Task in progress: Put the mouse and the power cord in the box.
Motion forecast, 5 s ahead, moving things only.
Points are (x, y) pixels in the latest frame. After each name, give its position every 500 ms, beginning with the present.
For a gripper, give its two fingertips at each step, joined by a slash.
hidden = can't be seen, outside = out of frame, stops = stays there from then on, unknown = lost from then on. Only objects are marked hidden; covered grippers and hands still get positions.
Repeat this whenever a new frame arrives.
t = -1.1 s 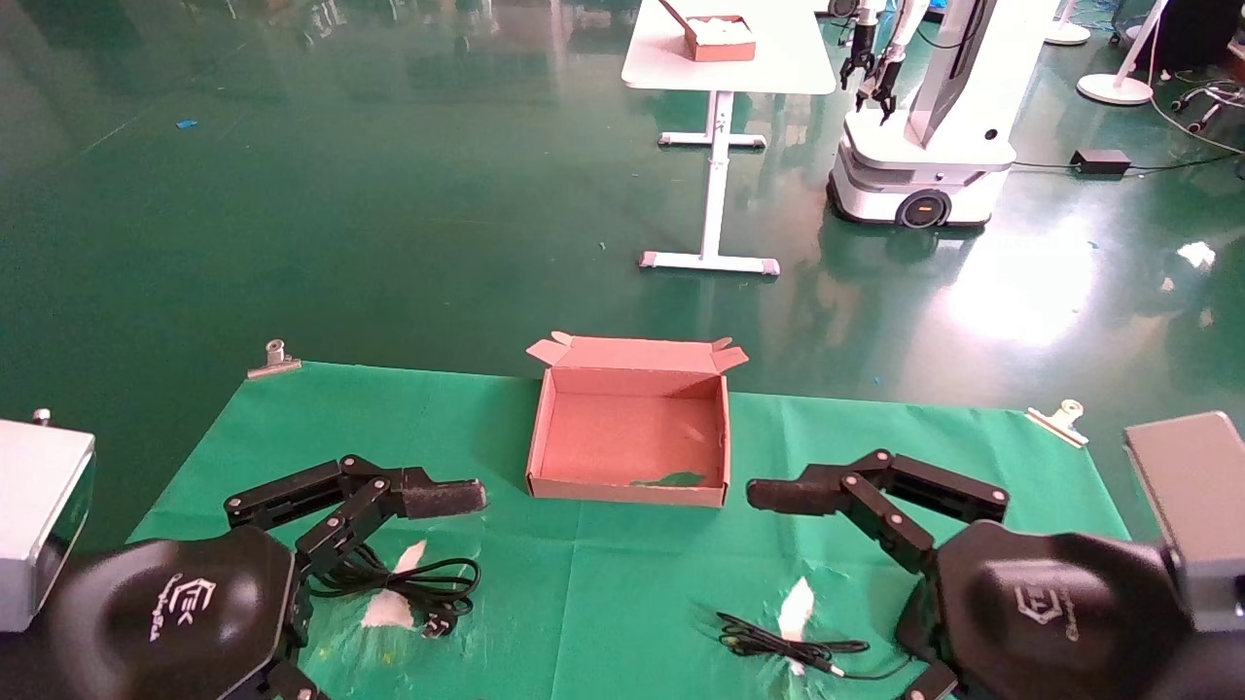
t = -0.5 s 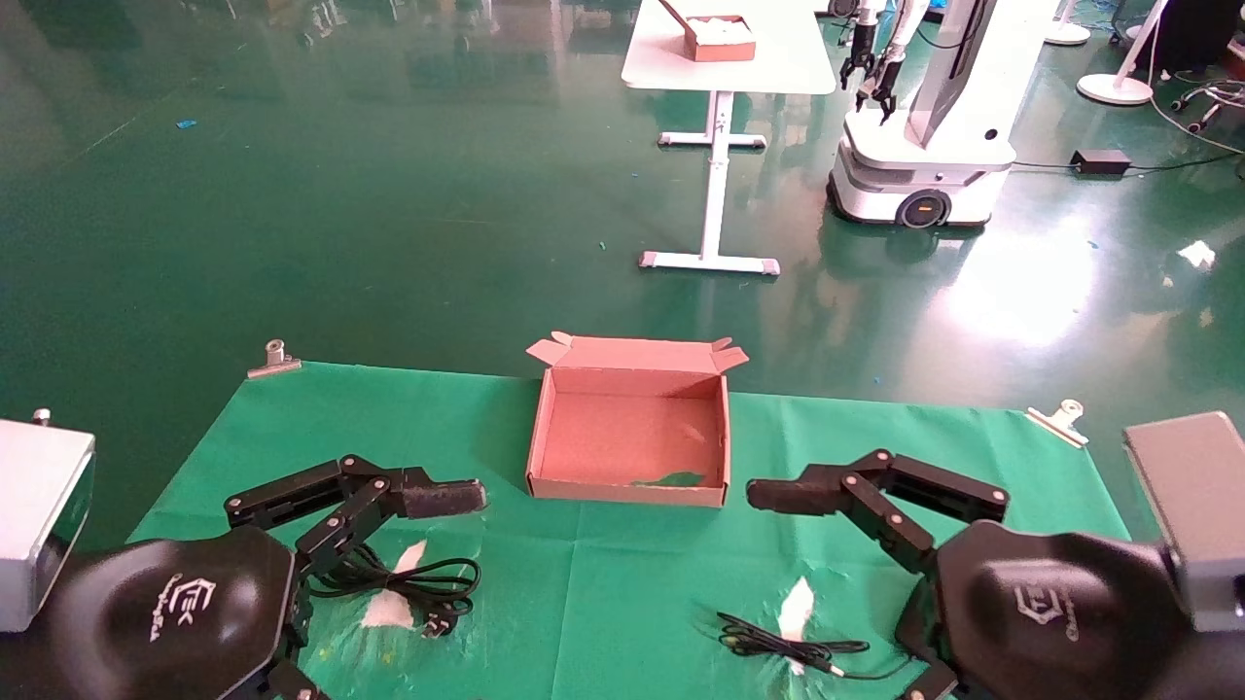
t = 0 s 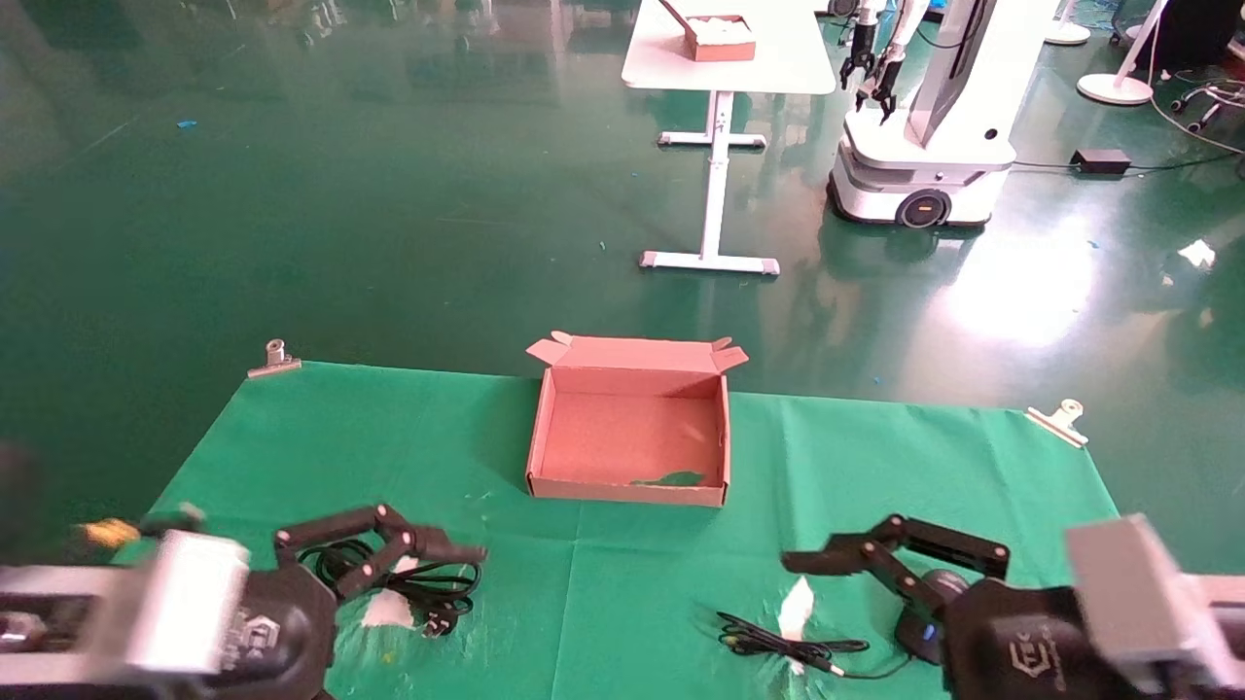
black coiled power cord: (393, 583) (393, 583) (393, 583) (393, 583) (393, 583) (394, 584) (397, 585) (427, 501) (494, 303) (515, 254) (517, 327)
black wired mouse: (932, 616) (932, 616) (932, 616) (932, 616) (932, 616) (932, 616) (932, 616) (873, 550) (726, 385) (684, 406) (669, 463)
robot's left gripper: outside/(478, 580) (397, 623)/(422, 536) (368, 589)/(392, 515) (353, 605)/(380, 533) (350, 606)/(377, 536) (358, 598)/(378, 545) (368, 584)/(376, 561) (382, 538)/(384, 529) (461, 342)/(459, 335) (473, 268)/(471, 261) (508, 352)/(506, 346)
robot's right gripper: (800, 685)/(805, 548) (839, 660)/(838, 567) (818, 659)/(811, 576) (824, 669)/(816, 587) (824, 671)/(817, 594) (817, 658)/(812, 604) (812, 641)/(810, 620) (793, 559)/(794, 550) (752, 360)/(755, 351) (687, 400)/(689, 392) (685, 397)/(689, 385)

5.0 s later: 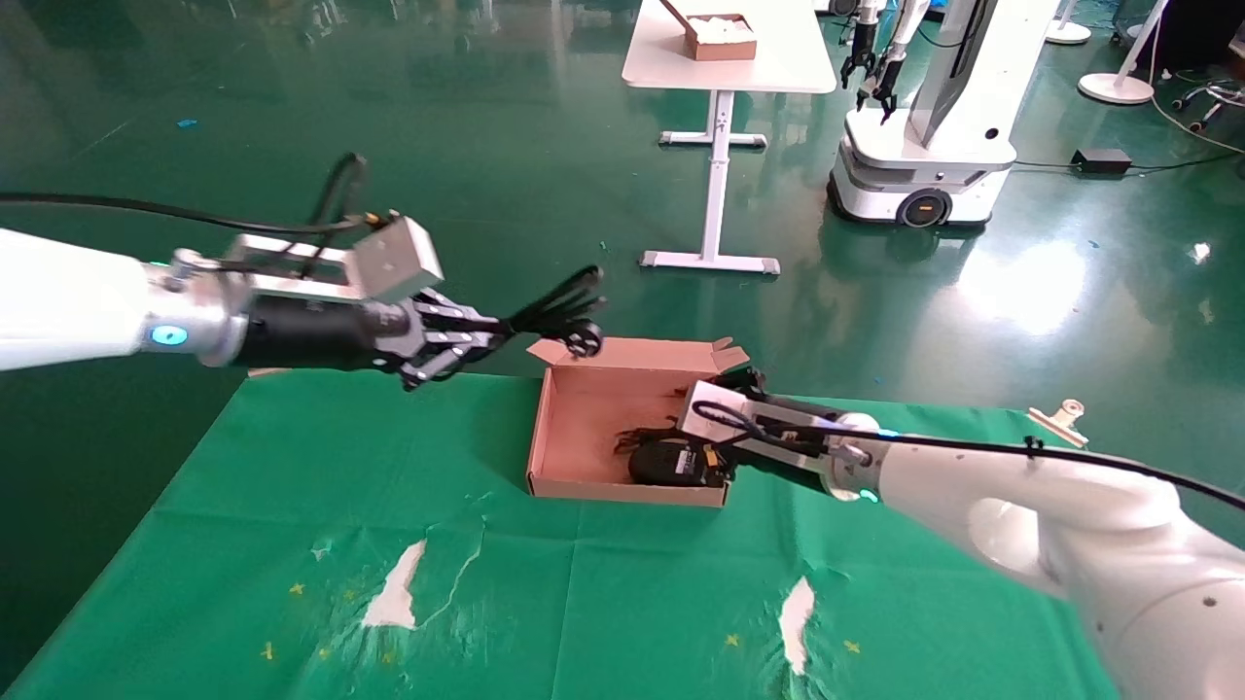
black coiled power cord: (517, 327) (640, 397) (644, 397) (606, 416) (568, 436) stops
robot's left gripper: (508, 352)/(506, 346) (588, 399)/(587, 393) (602, 391)/(601, 383) (612, 422)/(609, 402) (624, 472)/(607, 420) (600, 509)/(572, 428) (536, 584)/(514, 462) outside/(463, 530) outside/(464, 527) (467, 698)/(466, 523) (468, 696)/(467, 522)
robot's right gripper: (685, 397)/(689, 385) (716, 298)/(730, 258) (757, 268)/(782, 189) (762, 282)/(796, 189) (766, 314)/(808, 218) (766, 382)/(806, 277) (761, 518)/(787, 388) (760, 692)/(767, 516) (760, 683)/(768, 510) (760, 672)/(769, 503) (759, 669)/(769, 501)

